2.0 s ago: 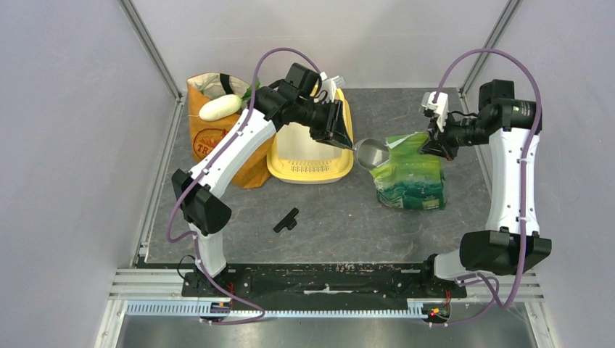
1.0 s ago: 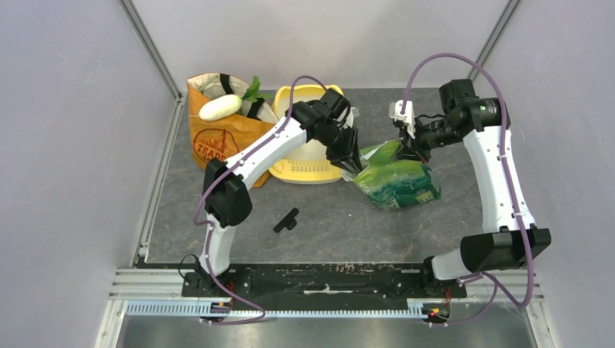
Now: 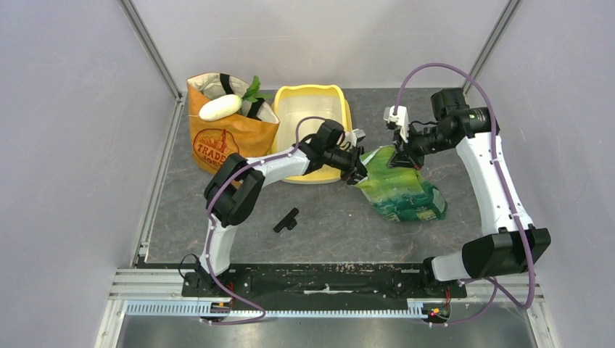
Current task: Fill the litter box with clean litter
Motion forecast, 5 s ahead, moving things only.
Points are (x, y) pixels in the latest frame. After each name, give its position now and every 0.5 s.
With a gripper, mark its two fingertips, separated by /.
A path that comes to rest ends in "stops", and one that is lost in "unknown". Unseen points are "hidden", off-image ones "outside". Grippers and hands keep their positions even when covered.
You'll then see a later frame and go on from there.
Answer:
metal scoop: (379, 181) (378, 173) (356, 144) (343, 142) (334, 140) (327, 132) (317, 120) (305, 114) (294, 114) (290, 116) (300, 121)
green litter bag: (402, 186) (401, 179) (394, 157) (384, 155) (380, 153) (379, 153) (377, 155) (378, 153) stops
beige litter pellets: hidden hidden hidden (354, 142) (351, 141) (345, 131) (335, 116) (322, 111) (311, 116) (309, 127) (321, 149)
robot's left gripper: (375, 187)/(378, 184) (367, 170)/(369, 166) (341, 145)/(342, 142) (324, 144)/(325, 140) (317, 141)/(317, 137) (304, 135)/(305, 131) (291, 126)/(291, 122) (267, 118)/(268, 114) (264, 114)/(267, 111) (280, 121)/(286, 121) (291, 125)/(296, 128)
robot's right gripper: (387, 164)/(387, 164) (400, 154)/(400, 154) (398, 134)/(398, 134) (387, 132)/(387, 132) (381, 130)/(381, 130) (382, 129)/(382, 129) (382, 128)/(382, 128) (383, 127)/(383, 127) (383, 126)/(383, 126) (387, 125)/(387, 125) (389, 127)/(389, 127)

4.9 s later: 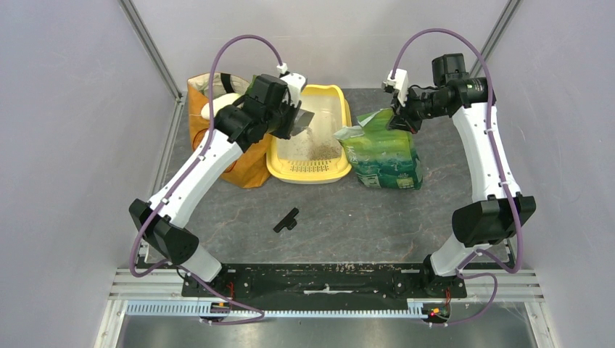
metal scoop: (298, 121) (310, 123) (328, 137) (334, 146) (345, 150) (356, 161) (361, 171) (367, 175) (374, 171) (361, 156) (341, 144)
green litter bag: (381, 152) (384, 157) (391, 163) (388, 171) (385, 171) (383, 170) (384, 171) (389, 175) (396, 175) (392, 168) (382, 157)
robot's left gripper: (286, 124)/(292, 127) (292, 122)/(297, 125) (304, 134)/(307, 138) (311, 141)/(313, 146) (330, 145)/(333, 150) (343, 160)/(349, 161) (353, 174)/(359, 174) (363, 181)/(368, 180) (375, 171)/(377, 169) (349, 148)/(351, 145) (324, 143)/(325, 139)
robot's right gripper: (388, 126)/(388, 126) (389, 131)/(389, 131) (402, 139)/(402, 139) (397, 150)/(397, 150) (392, 149)/(392, 149) (391, 145)/(391, 145) (387, 147)/(387, 147) (384, 149)/(384, 149) (391, 146)/(391, 146) (396, 132)/(396, 132) (383, 125)/(383, 125)

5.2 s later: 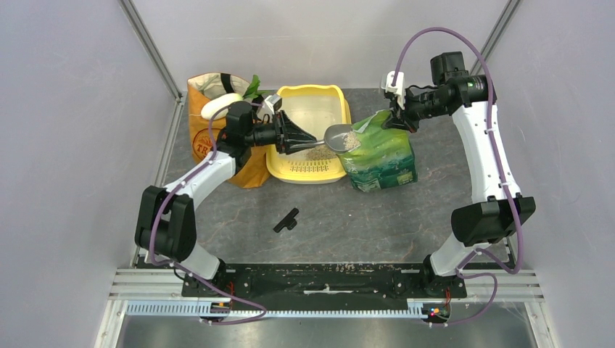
metal scoop: (334, 139) (327, 135) (314, 128) (294, 121) (285, 125) (292, 126) (299, 129) (315, 139) (330, 149) stops
green litter bag: (379, 154) (381, 149) (376, 150) (375, 148) (376, 149) (380, 152) (387, 169) (387, 174) stops
robot's left gripper: (315, 143)/(315, 139) (302, 142)/(303, 138) (285, 133)/(285, 129) (265, 126)/(267, 121) (270, 130)/(275, 128) (281, 132)/(287, 133) (287, 133)/(293, 135) (305, 132)/(310, 136) (310, 147)/(312, 152) (305, 137)/(307, 142) (305, 142)/(307, 148)
robot's right gripper: (383, 125)/(383, 125) (384, 122)/(384, 122) (379, 121)/(379, 121) (378, 120)/(378, 120) (380, 121)/(380, 121) (387, 125)/(387, 125) (393, 151)/(393, 151) stops

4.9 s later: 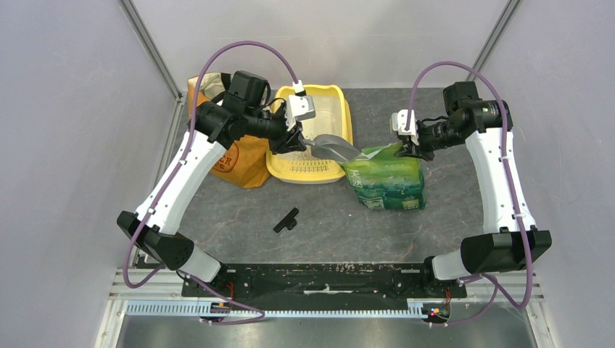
metal scoop: (329, 147) (333, 152) (350, 161) (355, 170) (365, 178) (382, 186) (387, 173) (374, 167) (358, 156) (348, 155) (338, 149)
green litter bag: (385, 178) (386, 178) (382, 177) (380, 178) (387, 180) (404, 185) (412, 184) (397, 179) (400, 171) (402, 174) (394, 165)
robot's left gripper: (305, 142)/(306, 148) (314, 148)/(315, 154) (338, 159)/(342, 161) (342, 169)/(347, 169) (357, 180)/(362, 179) (375, 187)/(378, 185) (387, 174)/(389, 171) (365, 164)/(367, 160) (337, 154)/(338, 151) (325, 157)/(327, 153) (314, 150)/(315, 147)
robot's right gripper: (395, 154)/(395, 154) (394, 152)/(394, 152) (387, 153)/(387, 153) (384, 153)/(384, 153) (384, 156)/(384, 156) (383, 160)/(383, 160) (383, 159)/(383, 159) (394, 149)/(394, 149) (400, 148)/(400, 148) (400, 149)/(400, 149) (390, 140)/(390, 140)

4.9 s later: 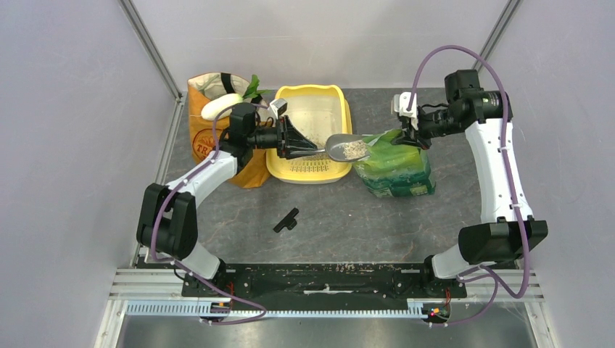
metal scoop: (339, 149) (326, 145) (308, 141) (291, 123) (292, 127) (306, 129) (324, 144) (330, 147) (340, 143) (350, 161) (353, 172)
green litter bag: (395, 165) (383, 162) (379, 160) (379, 161) (381, 166) (385, 172) (387, 176) (387, 176) (385, 176) (383, 172) (379, 177)
robot's left gripper: (315, 150)/(316, 147) (297, 150)/(298, 146) (283, 147)/(284, 144) (272, 130)/(276, 128) (287, 136)/(292, 139) (293, 129)/(298, 133) (300, 142)/(303, 147) (304, 148)/(305, 154) (324, 139)/(326, 143) (337, 160)/(341, 163) (339, 169)/(345, 171)
robot's right gripper: (392, 141)/(392, 141) (380, 136)/(380, 136) (376, 134)/(376, 134) (377, 134)/(377, 134) (385, 141)/(385, 141) (390, 149)/(390, 149) (393, 152)/(393, 152) (392, 152)/(392, 152) (388, 149)/(388, 149) (385, 148)/(385, 148) (375, 153)/(375, 153)

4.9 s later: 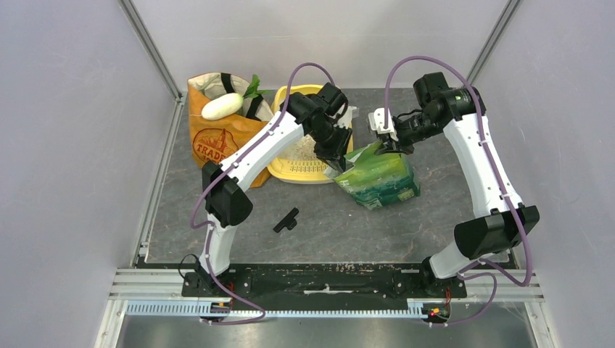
metal scoop: (352, 171) (360, 175) (367, 181) (374, 187) (378, 184) (357, 165) (344, 156) (337, 157) (332, 157) (326, 150) (320, 143)
green litter bag: (379, 177) (380, 180) (382, 184) (392, 188) (398, 188) (386, 178) (378, 169) (381, 173) (383, 171) (379, 166) (376, 162)
robot's left gripper: (338, 169)/(343, 170) (349, 174)/(354, 175) (362, 182)/(366, 182) (374, 192)/(377, 191) (372, 182)/(374, 180) (343, 166)/(345, 163) (329, 158)/(331, 155) (319, 159)/(320, 156) (305, 161)/(306, 158) (301, 159)/(301, 155) (292, 149)/(292, 145)
robot's right gripper: (375, 152)/(375, 152) (377, 155)/(377, 155) (379, 165)/(379, 165) (380, 170)/(380, 170) (386, 163)/(386, 163) (390, 150)/(390, 150) (387, 146)/(387, 146) (388, 150)/(388, 150) (388, 149)/(388, 149) (386, 146)/(386, 146) (381, 137)/(381, 137)

